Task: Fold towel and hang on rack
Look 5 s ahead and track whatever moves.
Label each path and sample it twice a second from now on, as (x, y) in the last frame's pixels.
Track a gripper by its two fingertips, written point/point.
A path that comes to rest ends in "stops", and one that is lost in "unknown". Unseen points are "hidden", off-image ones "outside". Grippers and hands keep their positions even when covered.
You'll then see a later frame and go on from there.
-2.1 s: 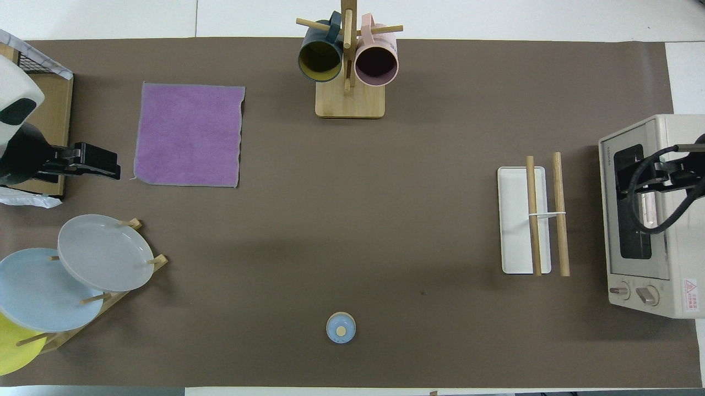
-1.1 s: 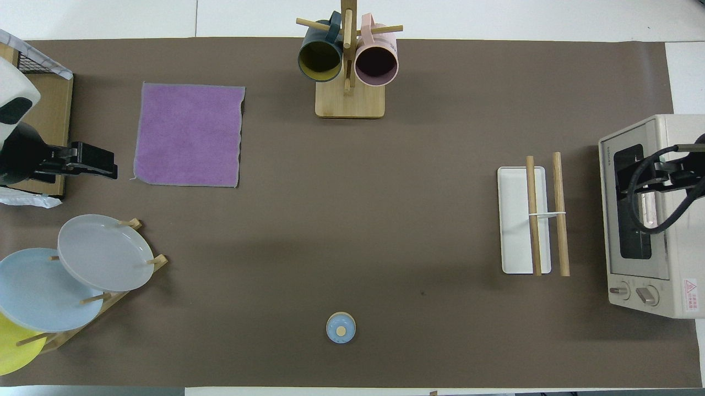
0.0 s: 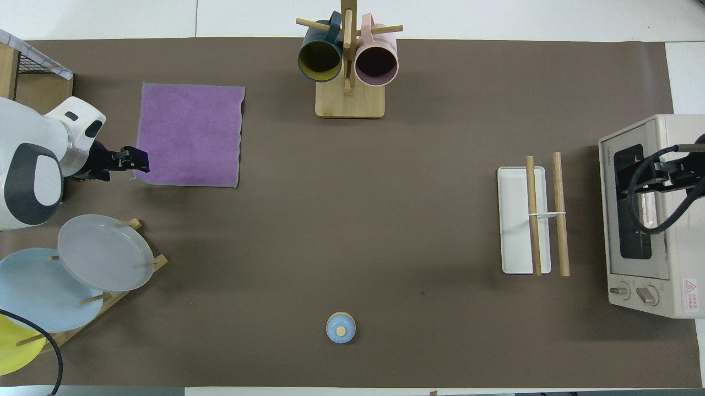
purple and grey towel: (189, 134) (189, 134) (189, 134) (189, 134) (190, 134) (191, 134) (199, 133) (226, 139) stops
robot's left gripper: (145, 167)/(108, 176) (152, 168)/(125, 177) (152, 169)/(129, 178) (144, 172)/(133, 177) (139, 174)/(138, 174) (140, 166)/(139, 166) (165, 148)/(165, 148) (238, 176)/(234, 175) (233, 176)/(197, 168) (199, 157)/(164, 159) (219, 153)/(188, 156)
robot's right gripper: (688, 193)/(622, 193) (688, 193)/(622, 193) (688, 193)/(622, 193) (688, 193)/(622, 193) (688, 193)/(622, 193) (688, 193)/(622, 193) (688, 193)/(622, 193) (688, 193)/(622, 193) (688, 193)/(622, 193) (663, 193)/(601, 195) (562, 201)/(511, 188)

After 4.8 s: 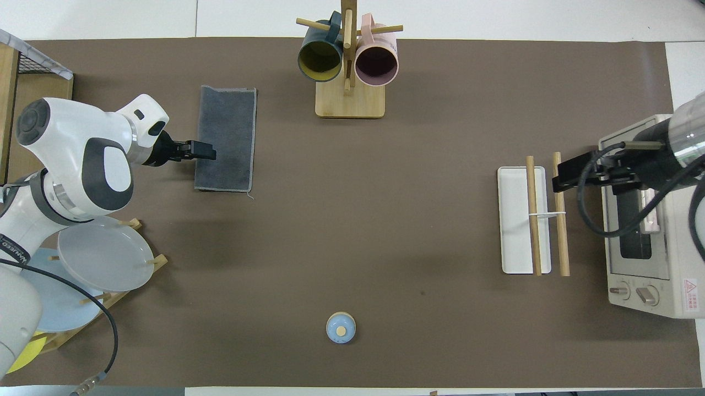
purple and grey towel: (226, 139) (226, 139) (227, 139) (228, 139) (224, 138) (215, 140) (212, 153) (219, 155) (234, 156) (248, 162) (257, 165)
robot's left gripper: (213, 154)/(181, 156) (220, 153)/(191, 155) (219, 155)/(204, 156) (211, 156)/(210, 156) (210, 153)/(209, 153) (201, 136)/(200, 137) (203, 134)/(203, 135) (200, 128)/(200, 129) (216, 130)/(217, 131) (227, 134)/(228, 135) (238, 141)/(239, 142)
robot's right gripper: (610, 188)/(555, 186) (524, 217)/(478, 191) (470, 230)/(437, 184) (414, 237)/(394, 180) (373, 239)/(357, 181) (359, 235)/(344, 180) (334, 226)/(326, 170) (312, 216)/(307, 161) (278, 198)/(276, 143) (280, 189)/(273, 136) (263, 157)/(258, 105)

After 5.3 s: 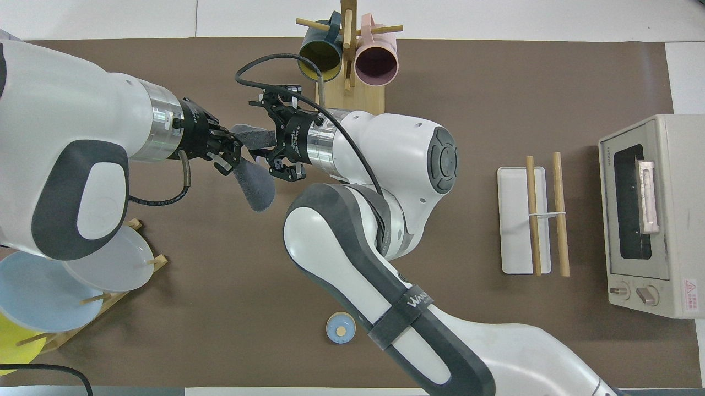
purple and grey towel: (256, 163) (269, 155) (284, 145) (361, 166) (461, 199) (535, 212) (554, 216) (560, 218) (560, 219) (539, 220) (539, 220)
robot's left gripper: (238, 141)/(238, 142) (238, 141)/(238, 142) (239, 137)/(248, 150) (226, 126)/(253, 171) (187, 111)/(197, 164) (135, 105)/(119, 154) (119, 118)/(77, 147) (126, 159)/(72, 164) (133, 167)/(79, 170) (118, 154)/(61, 158) (108, 156)/(52, 159)
robot's right gripper: (258, 150)/(254, 103) (256, 127)/(256, 123) (293, 126)/(292, 125) (362, 150)/(361, 149) (489, 184)/(488, 184) (569, 199)/(568, 199) (604, 204)/(603, 204) (614, 215)/(613, 215) (612, 220)/(611, 220) (621, 214)/(597, 212) (642, 201)/(596, 201)

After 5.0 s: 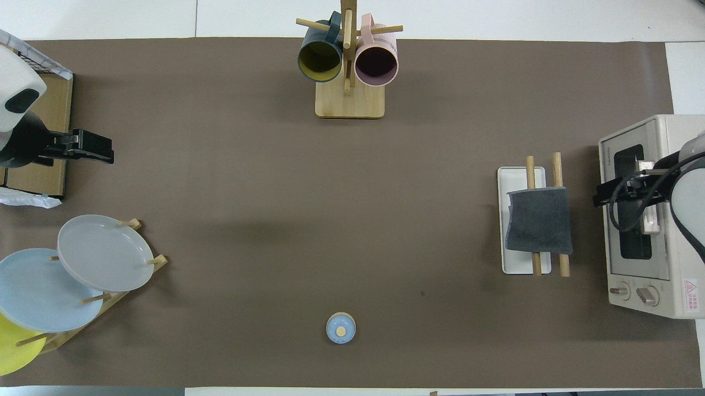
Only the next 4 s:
robot's right gripper: (643, 200)/(597, 201) (664, 187)/(610, 193) (663, 191)/(607, 198) (669, 184)/(611, 189) (682, 177)/(623, 181) (695, 177)/(635, 179) stops

